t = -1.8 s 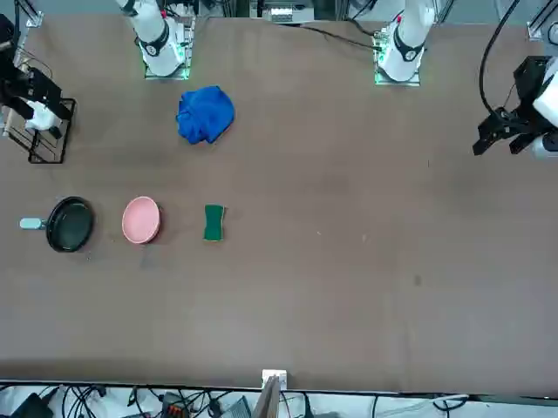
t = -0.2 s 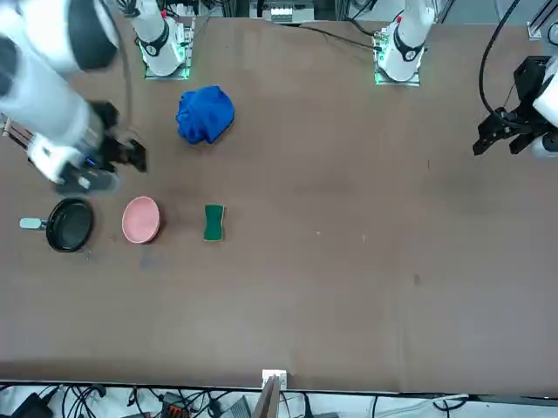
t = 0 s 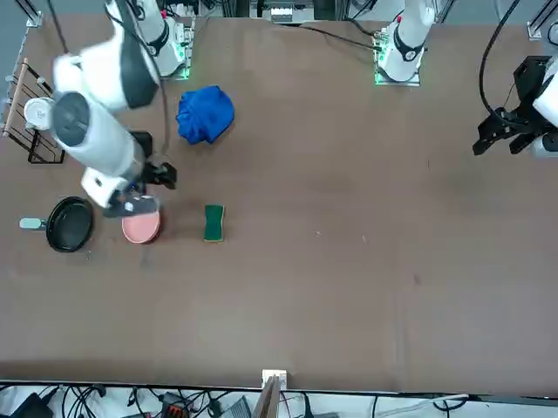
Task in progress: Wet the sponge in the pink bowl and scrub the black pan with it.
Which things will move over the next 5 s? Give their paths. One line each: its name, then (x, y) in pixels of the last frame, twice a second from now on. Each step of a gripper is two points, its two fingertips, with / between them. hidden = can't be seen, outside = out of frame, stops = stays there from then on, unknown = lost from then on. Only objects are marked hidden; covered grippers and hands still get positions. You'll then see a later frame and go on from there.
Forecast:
green and yellow sponge: (214, 223) (214, 223) (214, 223) (214, 223) (214, 223) (214, 223) (213, 223) (183, 223) (153, 219) (143, 216) (141, 219)
left gripper: (173, 186)/(141, 187) (215, 201)/(187, 203) (229, 214)/(203, 215) (228, 218)/(202, 219) (227, 220)/(202, 220) (225, 221)/(204, 221) (220, 222)/(207, 222) (191, 218)/(177, 218) (160, 214)/(146, 214) (150, 212)/(136, 213) (148, 216)/(135, 216)

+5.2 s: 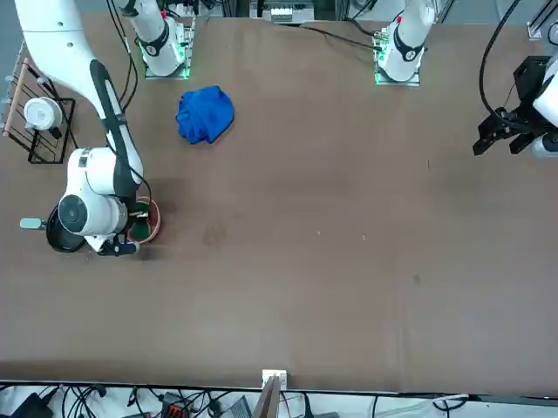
green and yellow sponge: (140, 221) (142, 224) (141, 224) (123, 217) (103, 214) (84, 215) (68, 215) (62, 216) (60, 219) (69, 226) (75, 225)
left gripper: (147, 219)/(134, 219) (149, 221)/(136, 221) (149, 221)/(135, 221) (130, 214)/(116, 214) (110, 210)/(96, 211) (90, 210)/(77, 211) (74, 211)/(61, 212) (68, 211)/(55, 213) (66, 215)/(53, 217) (75, 221)/(62, 223) (81, 221)/(67, 223)

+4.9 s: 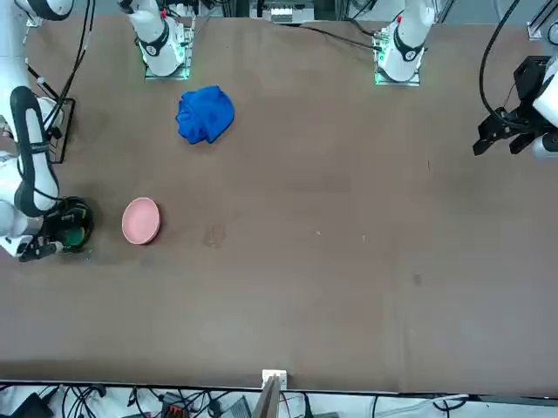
green and yellow sponge: (75, 227) (73, 220) (66, 217) (61, 225) (68, 233) (78, 226) (78, 218) (74, 218) (69, 222) (64, 225) (70, 228)
left gripper: (81, 223)/(68, 225) (79, 215)/(66, 217) (72, 212)/(58, 215) (67, 219)/(54, 222) (74, 228)/(61, 230) (84, 223)/(71, 224) (84, 214)/(71, 216) (80, 214)/(67, 216) (75, 217)/(61, 219) (69, 220)/(56, 222) (76, 223)/(63, 226)

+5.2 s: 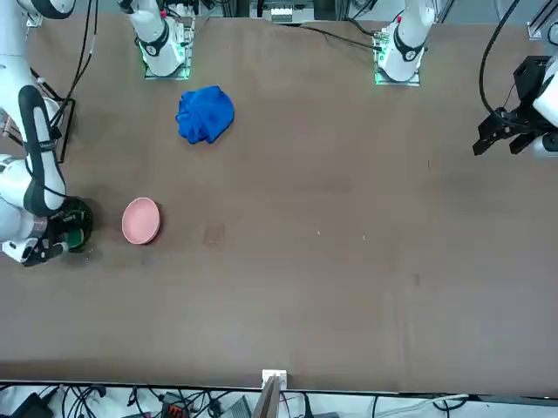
green and yellow sponge: (75, 230) (77, 227) (79, 224) (102, 230) (150, 234) (178, 232) (198, 228) (214, 226) stops
left gripper: (81, 225)/(68, 227) (83, 221)/(70, 224) (85, 218)/(72, 220) (109, 223)/(95, 226) (156, 227)/(142, 230) (185, 227)/(171, 229) (205, 225)/(192, 227) (221, 224)/(207, 226) (224, 225)/(204, 226) (226, 226)/(202, 227) (204, 232)/(177, 231)

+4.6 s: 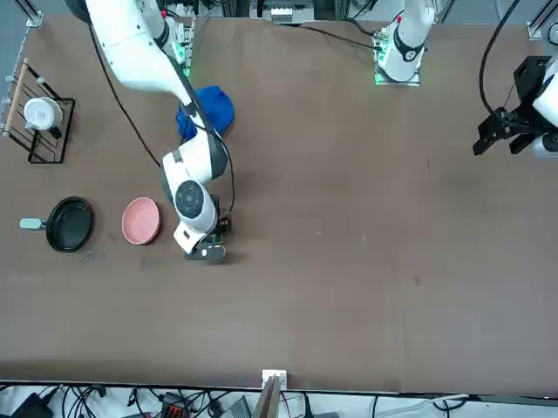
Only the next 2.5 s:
left gripper: (227, 226)/(201, 227) (197, 233)/(168, 233) (151, 208)/(118, 207) (110, 185)/(75, 184) (91, 165)/(54, 165) (88, 146)/(51, 146)

